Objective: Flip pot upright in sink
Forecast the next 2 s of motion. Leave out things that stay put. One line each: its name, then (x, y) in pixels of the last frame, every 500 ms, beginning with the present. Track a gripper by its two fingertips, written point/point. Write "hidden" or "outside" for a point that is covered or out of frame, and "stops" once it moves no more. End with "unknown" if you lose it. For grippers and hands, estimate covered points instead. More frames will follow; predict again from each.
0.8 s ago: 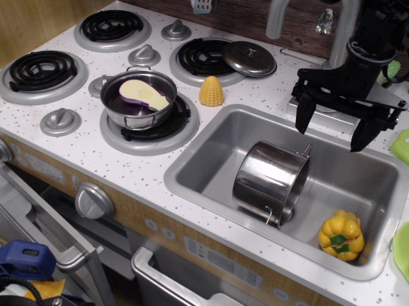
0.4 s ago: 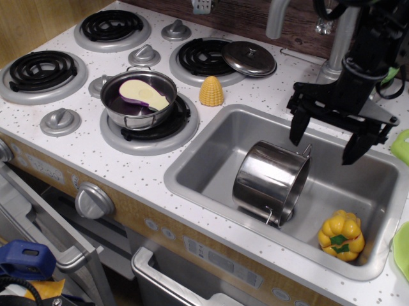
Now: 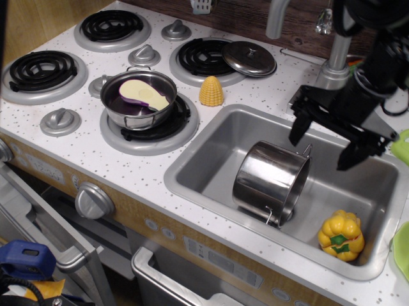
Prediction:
steel pot: (272, 184) (272, 184) (272, 184) (270, 183) (258, 170)
black robot gripper: (293, 145)/(339, 170) (285, 156)/(324, 182) (274, 159)/(307, 188) (267, 152)/(296, 179) (245, 138)/(267, 152)

